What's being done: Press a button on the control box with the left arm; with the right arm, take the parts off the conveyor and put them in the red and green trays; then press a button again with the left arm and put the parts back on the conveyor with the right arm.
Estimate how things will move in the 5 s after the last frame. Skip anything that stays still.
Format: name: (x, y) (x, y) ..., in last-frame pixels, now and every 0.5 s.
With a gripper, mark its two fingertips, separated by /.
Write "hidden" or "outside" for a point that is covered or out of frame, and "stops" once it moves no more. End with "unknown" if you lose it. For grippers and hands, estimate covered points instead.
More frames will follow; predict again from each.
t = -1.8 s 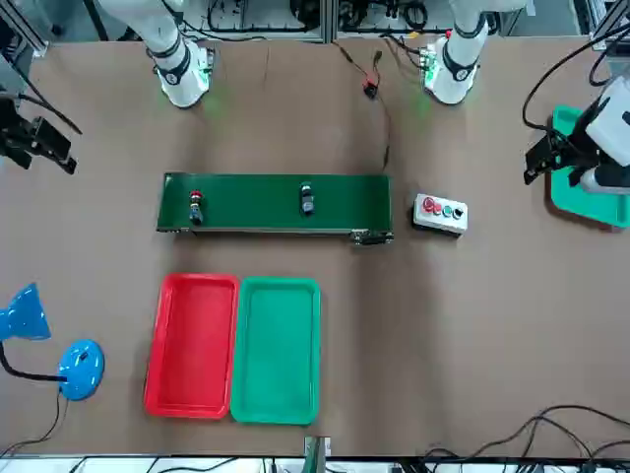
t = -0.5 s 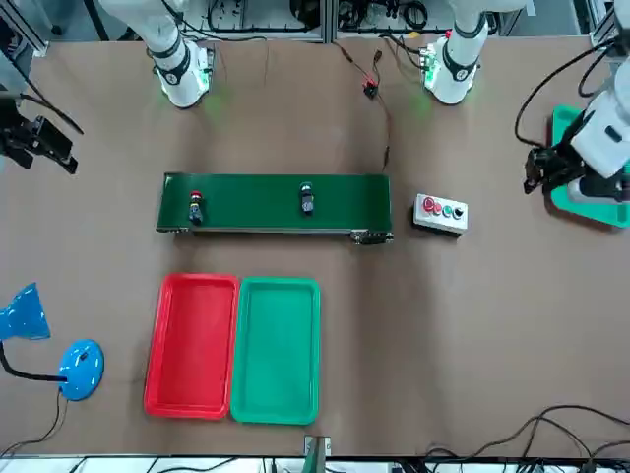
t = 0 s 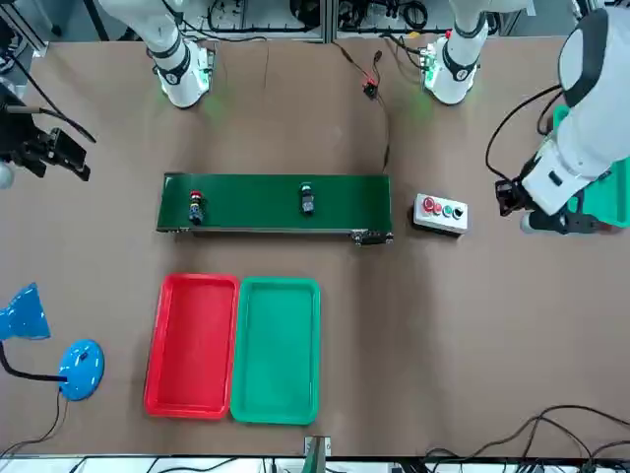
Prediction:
left gripper: (87, 178)/(41, 174) (92, 181)/(47, 179) (96, 176)/(52, 178) (98, 174)/(54, 178) (102, 175)/(58, 179) (105, 175)/(62, 179) (105, 175)/(62, 179) (106, 176)/(63, 180) (108, 177)/(66, 181) (110, 178)/(69, 182) (116, 182)/(75, 185)
right gripper: (501, 212)/(505, 214) (471, 212)/(475, 214) (448, 199)/(452, 201) (439, 197)/(443, 199) (437, 201)/(441, 203) (436, 206)/(440, 208) (435, 208)/(439, 210) (435, 208)/(439, 210) (435, 208)/(439, 210) (435, 209)/(439, 211) (441, 207)/(445, 209)

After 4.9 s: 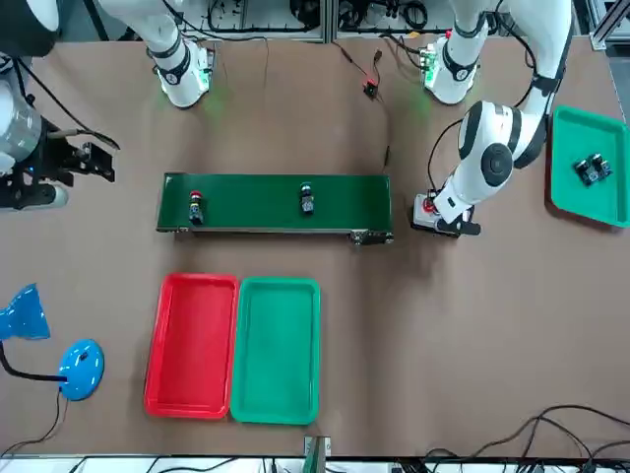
red-capped push-button part: (196, 208) (196, 208) (196, 208) (196, 208) (196, 208) (196, 208) (196, 208) (196, 208) (194, 219) (188, 247) (183, 275)
left gripper: (112, 179)/(71, 183) (131, 191)/(94, 194) (150, 202)/(116, 204) (168, 214)/(139, 215) (190, 220)/(166, 219) (199, 216)/(179, 215) (202, 215)/(184, 214) (203, 214)/(188, 213) (201, 224)/(188, 224) (195, 252)/(183, 252) (189, 280)/(177, 280)
right gripper: (435, 209)/(439, 211) (466, 201)/(470, 203) (497, 193)/(501, 195) (529, 185)/(533, 187) (530, 164)/(534, 166) (530, 174)/(534, 176) (530, 177)/(534, 179) stops

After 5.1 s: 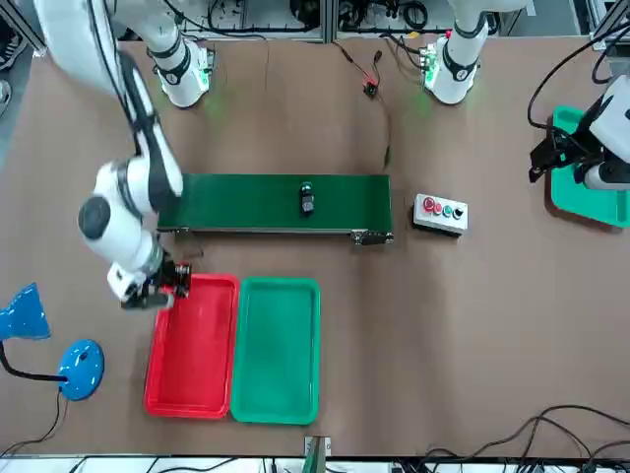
red-capped push-button part: (182, 281) (176, 299) (173, 312) (174, 316) (175, 322) stops
left gripper: (188, 286)/(176, 286) (182, 304)/(170, 304) (179, 317)/(167, 317) (180, 320)/(168, 320) (182, 326)/(168, 326) (184, 320)/(164, 319) (210, 281)/(185, 281) (262, 238)/(237, 237) (303, 213)/(280, 212) (320, 195)/(299, 195) (324, 194)/(302, 194)

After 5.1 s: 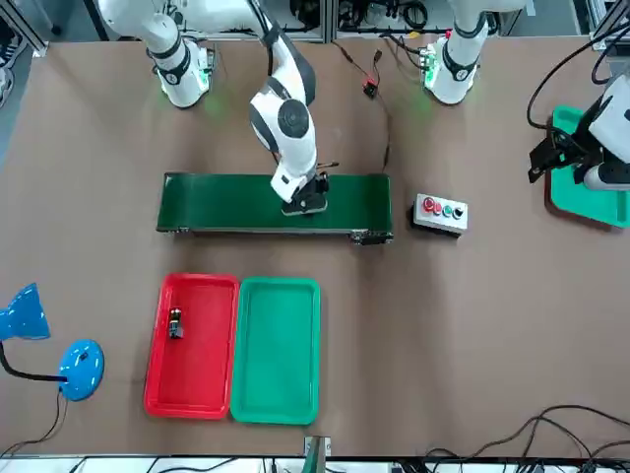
left gripper: (324, 194)/(302, 194) (320, 196)/(302, 196) (317, 199)/(301, 199) (315, 204)/(301, 204) (289, 252)/(275, 250) (276, 293)/(262, 290) (267, 312)/(253, 309) (263, 318)/(249, 315) (267, 317)/(247, 315) (262, 318)/(241, 314) (227, 317)/(201, 312)

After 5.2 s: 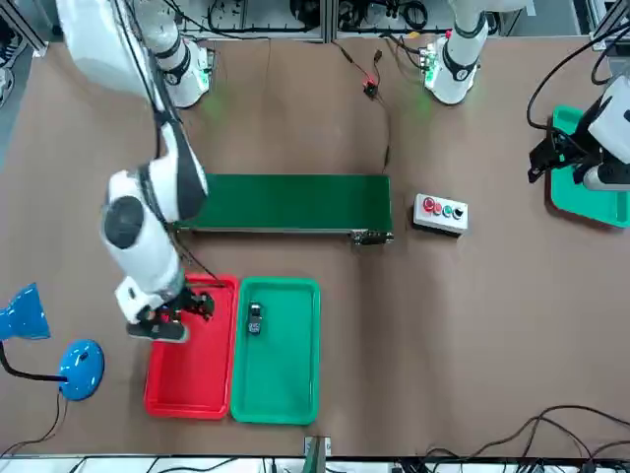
left gripper: (210, 316)/(182, 310) (160, 290)/(121, 282) (96, 239)/(52, 228) (64, 196)/(19, 187) (61, 181)/(16, 175) (62, 180)/(16, 175) (64, 174)/(19, 170) stops
right gripper: (530, 180)/(534, 182) (530, 180)/(534, 182) (531, 180)/(534, 182) (531, 180)/(534, 182) (529, 180)/(533, 182) (528, 177)/(532, 179) (527, 177)/(531, 179) (518, 190)/(522, 192) (487, 192)/(491, 194) (466, 197)/(470, 199) (451, 203)/(455, 205)

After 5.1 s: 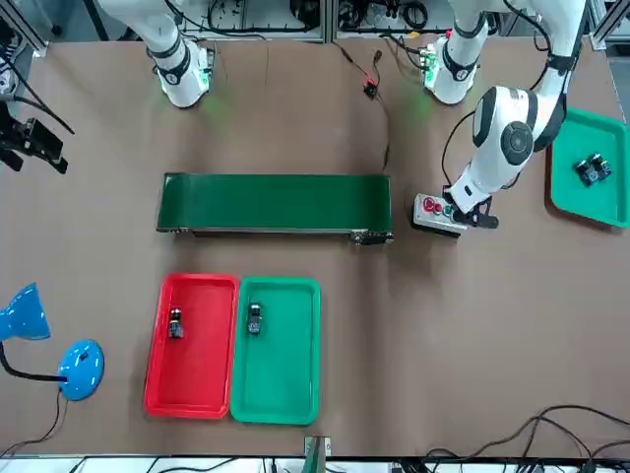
left gripper: (64, 172)/(19, 169) (65, 172)/(19, 169) (66, 172)/(20, 169) (68, 173)/(22, 170) (77, 176)/(31, 175) (86, 179)/(40, 179) (93, 193)/(49, 194) (106, 221)/(63, 222) (147, 270)/(114, 270) (178, 310)/(155, 310) (183, 322)/(162, 321)
right gripper: (448, 204)/(452, 206) (447, 206)/(451, 208) (446, 209)/(450, 210) (451, 209)/(455, 211) (484, 204)/(488, 206) (516, 199)/(520, 201) (531, 172)/(535, 174) (535, 176)/(539, 178) (534, 181)/(538, 183) stops

